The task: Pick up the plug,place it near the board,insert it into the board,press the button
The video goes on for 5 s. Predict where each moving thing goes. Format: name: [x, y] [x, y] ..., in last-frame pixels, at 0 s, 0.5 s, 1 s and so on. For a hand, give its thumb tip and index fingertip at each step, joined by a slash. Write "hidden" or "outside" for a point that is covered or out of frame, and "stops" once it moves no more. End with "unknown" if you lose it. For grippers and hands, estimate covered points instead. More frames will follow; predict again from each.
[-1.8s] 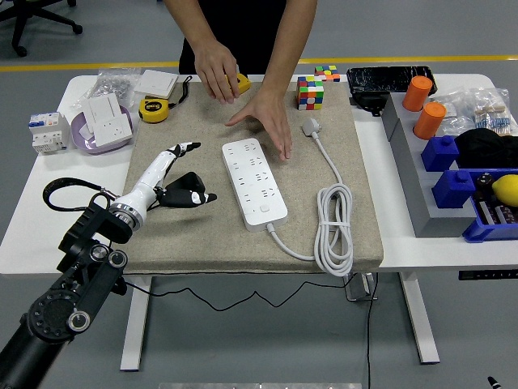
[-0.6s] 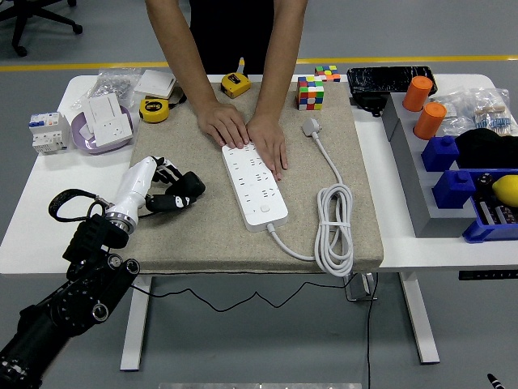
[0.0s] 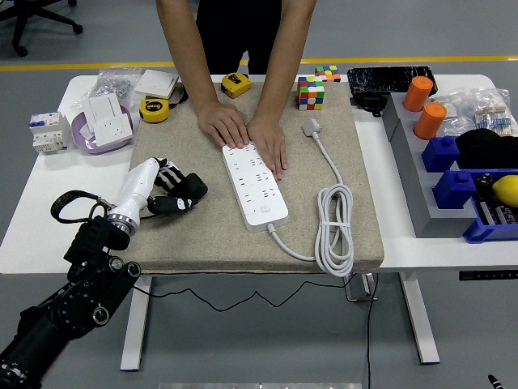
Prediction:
black power adapter plug: [189, 189] [191, 190] [191, 190] [192, 190] [208, 181] [234, 168] [239, 166] [231, 173] [229, 177] stops
left robot hand: [197, 201]/[185, 178] [202, 199]/[190, 164] [201, 202]/[187, 158] [203, 202]/[190, 169] [220, 194]/[207, 169] [245, 182]/[235, 154] [248, 181]/[241, 152] [239, 187]/[232, 158] [237, 192]/[231, 162] stops

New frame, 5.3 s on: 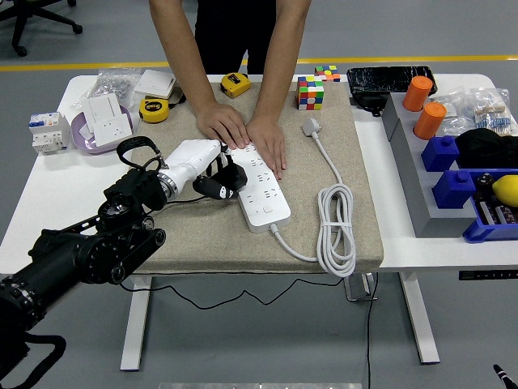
left robot hand: [236, 193]/[232, 163] [235, 195]/[231, 166] [237, 199]/[233, 168] [242, 203]/[240, 167] [251, 127]/[236, 111] [147, 76]/[141, 66] [197, 163]/[208, 156] [234, 192]/[228, 169] [248, 206]/[233, 176] [247, 215]/[228, 182] [253, 217]/[234, 182]

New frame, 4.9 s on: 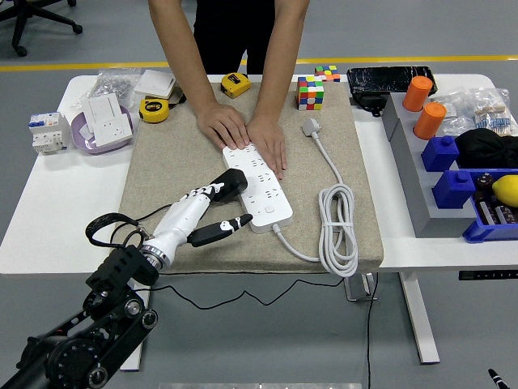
black power adapter plug: [229, 185] [233, 182] [240, 177] [248, 174] stops
left robot hand: [251, 216]/[233, 182] [263, 218]/[240, 182] [274, 216]/[248, 174] [278, 215]/[256, 172] [277, 214]/[254, 171] [279, 218]/[259, 174] [280, 223]/[264, 183] [282, 219]/[267, 178] [281, 201]/[265, 159] [282, 167]/[263, 119] [285, 179]/[266, 131]
human hand on the left: [244, 122]/[248, 143] [245, 122]/[250, 143] [248, 122]/[253, 143] [244, 122]/[249, 143] [244, 122]/[249, 143] [243, 118]/[246, 137] [237, 106]/[234, 115] [236, 96]/[230, 104] [232, 6]/[218, 10] [245, 34]/[239, 51] [257, 88]/[258, 100]

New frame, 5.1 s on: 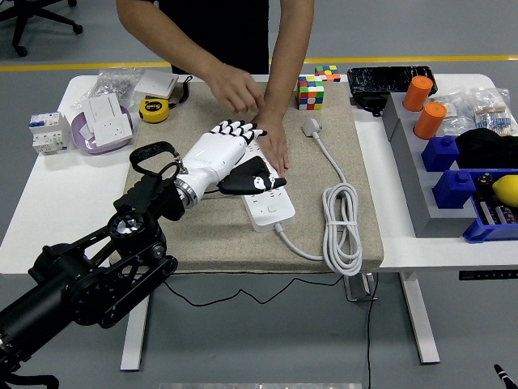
left robot hand: [286, 182]/[266, 133] [289, 202]/[271, 155] [286, 207]/[269, 162] [288, 215]/[274, 169] [293, 221]/[280, 175] [305, 216]/[292, 168] [333, 202]/[321, 147] [348, 207]/[343, 153] [299, 249]/[314, 224] [266, 221]/[279, 194] [264, 226]/[277, 200]
human hand on the left: [260, 99]/[262, 109] [261, 59]/[255, 65] [248, 58]/[248, 63] [244, 66]/[244, 71] [242, 68]/[243, 73] [237, 85]/[239, 94] [238, 115]/[241, 132] [244, 122]/[248, 142] stops
human hand on the right: [234, 143]/[281, 176] [235, 143]/[282, 177] [235, 143]/[282, 177] [235, 143]/[282, 177] [235, 143]/[282, 177] [235, 143]/[282, 177] [237, 142]/[282, 177] [243, 140]/[282, 177] stops

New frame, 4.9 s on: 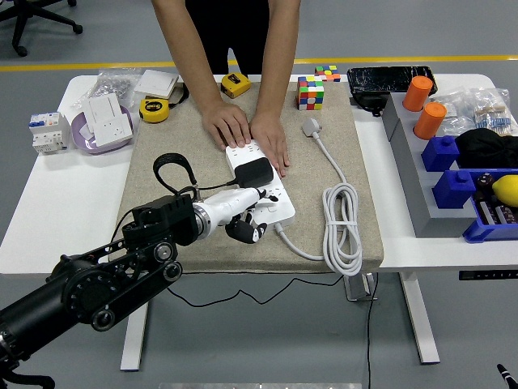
left robot hand: [265, 225]/[278, 199] [261, 230]/[274, 205] [263, 231]/[276, 210] [264, 229]/[276, 211] [262, 227]/[275, 211] [262, 226]/[275, 210] [266, 222]/[279, 205] [262, 223]/[275, 207] [260, 224]/[273, 209] [266, 194]/[278, 172] [259, 151]/[259, 115]
human hand on the right: [244, 139]/[281, 175] [244, 138]/[276, 164] stops

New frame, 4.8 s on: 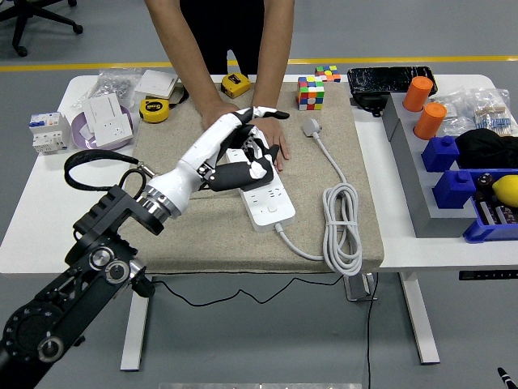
left robot hand: [277, 148]/[288, 116] [233, 157]/[215, 114] [263, 215]/[261, 165] [258, 225]/[266, 186] [255, 232]/[271, 203] stops
human hand on the left: [244, 122]/[247, 143] [241, 130]/[235, 148] stops

